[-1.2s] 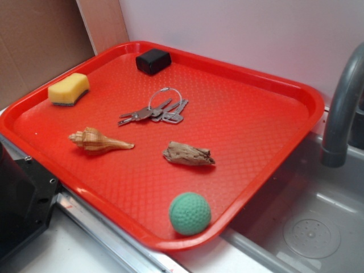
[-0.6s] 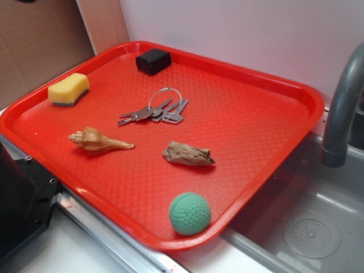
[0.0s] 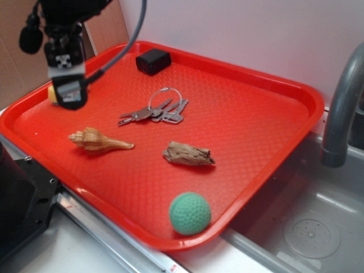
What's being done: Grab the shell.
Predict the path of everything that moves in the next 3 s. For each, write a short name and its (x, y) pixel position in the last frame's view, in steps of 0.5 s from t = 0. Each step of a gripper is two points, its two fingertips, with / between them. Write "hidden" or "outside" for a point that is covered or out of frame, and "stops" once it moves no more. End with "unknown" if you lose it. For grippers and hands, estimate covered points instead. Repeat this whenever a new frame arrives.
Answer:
tan spiral seashell: (98, 142) (98, 142) (97, 142) (97, 142) (85, 103) (69, 54) (60, 25)
robot's right gripper: (85, 66)/(87, 96) (89, 95)/(86, 122) (91, 114)/(89, 141) (94, 131)/(92, 160) (93, 135)/(93, 158) (97, 87)/(110, 106) outside

